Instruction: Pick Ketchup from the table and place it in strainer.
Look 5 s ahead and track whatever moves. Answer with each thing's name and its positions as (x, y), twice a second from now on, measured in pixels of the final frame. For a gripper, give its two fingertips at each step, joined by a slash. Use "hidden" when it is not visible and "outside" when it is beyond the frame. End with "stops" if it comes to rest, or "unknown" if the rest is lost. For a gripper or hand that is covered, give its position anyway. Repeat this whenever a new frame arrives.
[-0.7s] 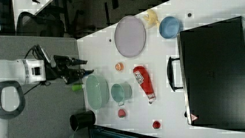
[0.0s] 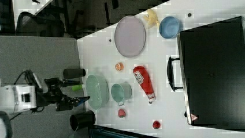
red ketchup bottle: (144, 83) (144, 83) (144, 83) (144, 83) (143, 83) (142, 83) (122, 82) (101, 82) (80, 82) (83, 92) (93, 92)
robot gripper: (82, 83)/(90, 98) (102, 81)/(109, 91) (122, 80)/(128, 84) (134, 79)/(139, 81) (139, 79)/(144, 81) (144, 79)/(149, 81) (123, 80)/(128, 81) (103, 80)/(108, 81) (83, 80)/(88, 81) (85, 92)/(90, 93) (92, 93)/(97, 94)

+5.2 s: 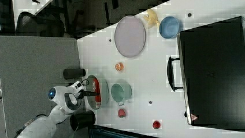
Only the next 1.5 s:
robot gripper: (95, 93)/(100, 94) (72, 93)/(79, 97) (57, 89)/(65, 96) (68, 73)/(77, 86)

